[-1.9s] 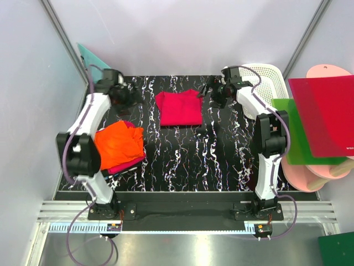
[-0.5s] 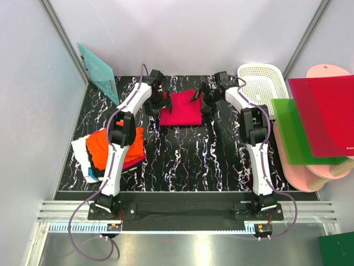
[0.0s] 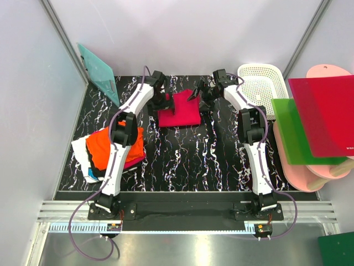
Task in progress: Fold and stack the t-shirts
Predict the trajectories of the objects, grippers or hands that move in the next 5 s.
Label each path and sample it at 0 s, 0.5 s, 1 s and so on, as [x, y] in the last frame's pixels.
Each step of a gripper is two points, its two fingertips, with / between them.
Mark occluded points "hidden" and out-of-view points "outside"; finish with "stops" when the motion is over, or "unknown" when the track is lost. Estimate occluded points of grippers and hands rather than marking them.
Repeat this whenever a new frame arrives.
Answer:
crimson t-shirt: [179, 109] [183, 110] [155, 109] [132, 107] [115, 119] [124, 135] [123, 140] [119, 142] [115, 146] stops
robot's left gripper: [158, 118]/[174, 114] [174, 118]/[174, 118] [152, 103]/[153, 103] [130, 100]/[130, 100] [113, 111]/[114, 111] [120, 122]/[121, 122] [120, 164]/[120, 164] [106, 154]/[106, 153] [100, 161]/[101, 160] [84, 151]/[99, 133] [126, 133]/[126, 133]
robot's right gripper: [188, 101]/[198, 110] [187, 105]/[198, 113] [189, 108]/[200, 116] [190, 113]/[201, 121] [190, 115]/[201, 123] [190, 114]/[200, 123] [189, 114]/[200, 123] [189, 116]/[200, 125] [188, 116]/[199, 125] [187, 117]/[198, 126] [186, 118]/[197, 127]

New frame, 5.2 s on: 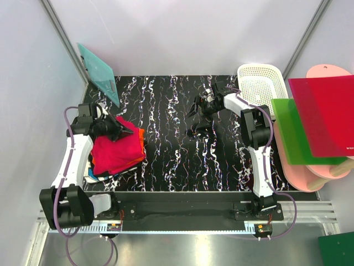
robot's left gripper: [133, 132]/[133, 132] [136, 140]/[136, 140] [126, 131]/[126, 131] [126, 122]/[126, 122] [136, 134]/[136, 134] [140, 139]/[140, 139] [123, 122]/[132, 110] [94, 151]/[110, 138] [78, 165]/[95, 150] [94, 137]/[94, 137] [140, 124]/[140, 124]
robot's right gripper: [186, 118]/[196, 127] [186, 119]/[196, 127] [185, 118]/[196, 127] [185, 117]/[195, 127] [185, 118]/[195, 127] [184, 118]/[195, 127] [184, 117]/[195, 125] [168, 114]/[180, 120] [166, 116]/[178, 122] [162, 120]/[175, 125] [169, 123]/[182, 128]

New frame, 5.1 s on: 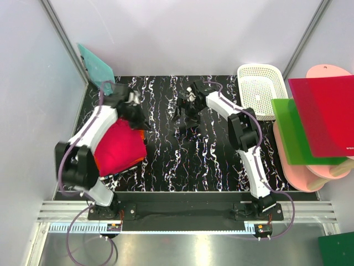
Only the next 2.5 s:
crimson t-shirt: [119, 146] [119, 146] [111, 151] [96, 159] [83, 165] [78, 167]
stack of folded t-shirts: [111, 151] [111, 151] [104, 154] [91, 161] [81, 166] [77, 168]
robot's left gripper: [151, 128]/[151, 128] [154, 142]/[154, 142] [141, 162]/[141, 162] [124, 168]/[124, 168] [110, 174]/[110, 174] [98, 167]/[116, 162]
robot's right gripper: [173, 123]/[186, 128] [183, 118]/[196, 124] [188, 117]/[201, 123] stops

